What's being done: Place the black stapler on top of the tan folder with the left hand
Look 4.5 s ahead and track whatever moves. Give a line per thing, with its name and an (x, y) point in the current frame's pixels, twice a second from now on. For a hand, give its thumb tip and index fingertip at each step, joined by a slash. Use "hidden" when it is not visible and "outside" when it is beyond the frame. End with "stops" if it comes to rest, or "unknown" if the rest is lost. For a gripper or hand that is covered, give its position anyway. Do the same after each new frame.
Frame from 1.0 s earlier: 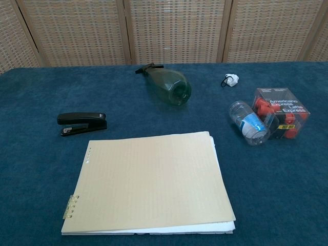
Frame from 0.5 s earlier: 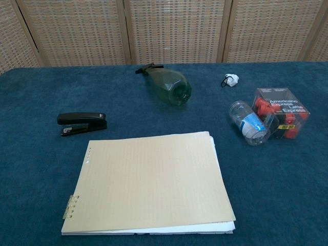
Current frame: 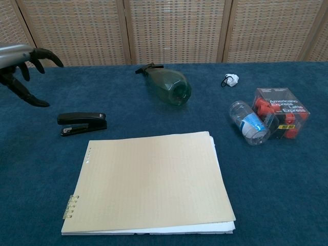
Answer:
black stapler: (83, 123) (83, 123) (83, 123) (82, 123) (83, 120) (97, 117) (130, 125) (163, 167) (162, 172) (162, 172)
left robot hand: (49, 105)/(63, 66) (92, 127)/(104, 109) (98, 131)/(103, 114) (99, 132)/(100, 116) (99, 127)/(99, 112) (115, 125)/(116, 109) (147, 138)/(155, 117) (176, 185)/(188, 167) (167, 190)/(217, 136) (78, 124)/(99, 53)

